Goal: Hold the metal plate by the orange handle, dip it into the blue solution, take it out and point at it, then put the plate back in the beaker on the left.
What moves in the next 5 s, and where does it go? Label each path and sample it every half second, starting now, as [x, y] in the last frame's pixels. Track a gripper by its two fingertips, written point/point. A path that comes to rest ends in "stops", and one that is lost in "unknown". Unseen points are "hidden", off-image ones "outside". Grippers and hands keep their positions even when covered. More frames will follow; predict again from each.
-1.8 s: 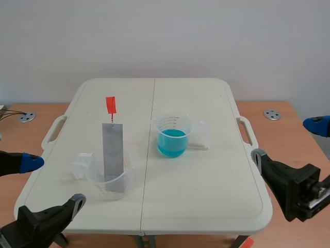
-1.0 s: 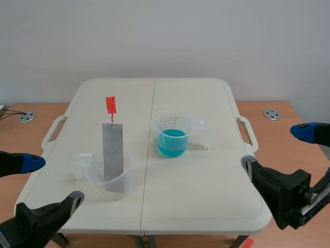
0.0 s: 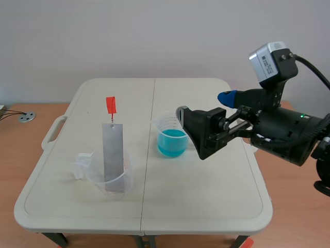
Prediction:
metal plate with orange handle: [113, 150] [113, 150] [113, 150] [113, 150] [113, 150] [113, 150] [109, 151] [106, 150] [100, 143] [94, 135] [93, 119]
robot's right gripper: [185, 111]/[222, 100] [160, 100]/[195, 91] [124, 99]/[158, 92] [94, 106]/[130, 98] [79, 105]/[117, 99] [85, 107]/[110, 102] [94, 105]/[103, 104] [93, 106]/[94, 106] [81, 116]/[82, 116] [72, 110]/[72, 110] [60, 86]/[60, 85]

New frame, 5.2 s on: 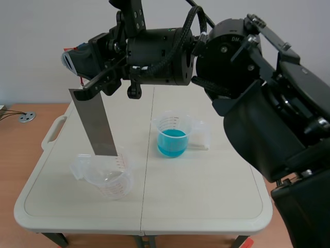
metal plate with orange handle: [93, 111] [113, 89] [138, 71] [160, 61] [164, 56] [164, 58] [171, 64] stops
robot's left gripper: outside outside outside [70, 212]/[70, 212] [119, 171]/[119, 171] [136, 136]/[136, 136] [138, 116]/[138, 116] [143, 114]/[143, 114] [150, 113]/[150, 113] [157, 112]/[157, 112] [146, 116]/[146, 116]
robot's right gripper: [69, 59]/[70, 59] [95, 28]/[95, 28] [124, 11]/[125, 11] outside outside outside [168, 11]/[168, 11] [167, 11]/[167, 11] [167, 11]/[167, 11] stops

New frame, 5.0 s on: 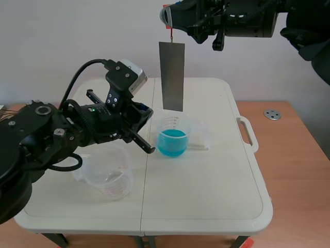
metal plate with orange handle: [172, 65] [172, 65] [170, 72] [169, 81] [176, 95] [180, 110] [177, 120] stops
robot's left gripper: [149, 113]/[149, 113] [102, 140]/[102, 140] [38, 218]/[38, 218] outside outside outside outside outside outside outside outside
robot's right gripper: [167, 14]/[167, 14] [167, 14]/[167, 13] [160, 26]/[160, 25] [165, 32]/[166, 32] [171, 53]/[171, 53] [179, 72]/[179, 71] [178, 85]/[178, 85] stops

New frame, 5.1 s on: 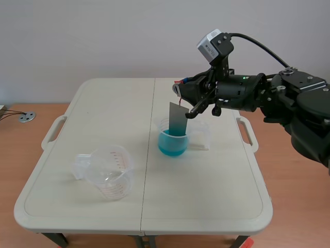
metal plate with orange handle: [177, 120] [177, 120] [178, 118] [180, 109] [178, 91] [177, 74] [175, 60] stops
robot's left gripper: outside outside outside outside outside outside [21, 213]/[21, 213] [88, 170]/[88, 170] [137, 134]/[137, 134] [151, 110]/[151, 110] [156, 105]/[156, 105]
robot's right gripper: [178, 87]/[179, 87] [178, 86]/[179, 86] [178, 83]/[178, 83] [177, 71]/[178, 70] [177, 51]/[177, 50] [174, 36]/[174, 36] [175, 5]/[175, 4] [173, 1]/[173, 1] stops

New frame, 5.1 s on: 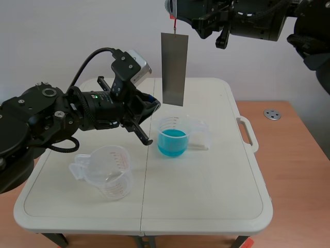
metal plate with orange handle: [174, 57] [174, 57] [174, 57] [173, 56] [158, 58] [130, 69] [110, 83] [90, 98] [88, 101] [90, 110] [92, 121]
robot's left gripper: [156, 105]/[156, 105] [142, 112]/[142, 112] [51, 145]/[51, 145] outside outside outside outside outside outside outside outside
robot's right gripper: [173, 2]/[173, 2] [173, 3]/[173, 2] [173, 3]/[173, 3] outside [152, 3]/[152, 3] [117, 10]/[118, 9] [92, 21]/[93, 21] [64, 39]/[65, 39] [61, 45]/[61, 45] [60, 71]/[61, 70] [62, 93]/[62, 93]

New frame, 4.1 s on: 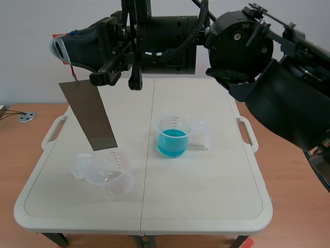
metal plate with orange handle: [88, 102] [91, 112] [93, 123] [98, 134] [107, 146] [103, 164] [103, 164] [110, 154] [114, 153] [118, 152] [121, 151]
robot's left gripper: outside outside outside outside outside outside outside outside outside outside outside/[12, 210]
robot's right gripper: [60, 46]/[61, 46] [60, 75]/[61, 74] [67, 91]/[67, 91] [78, 91]/[78, 91] [92, 110]/[92, 109] [88, 129]/[89, 129] [89, 130]/[89, 130] [103, 124]/[111, 120] [100, 106]/[132, 92] [109, 75]/[148, 64] [150, 82]/[185, 64]

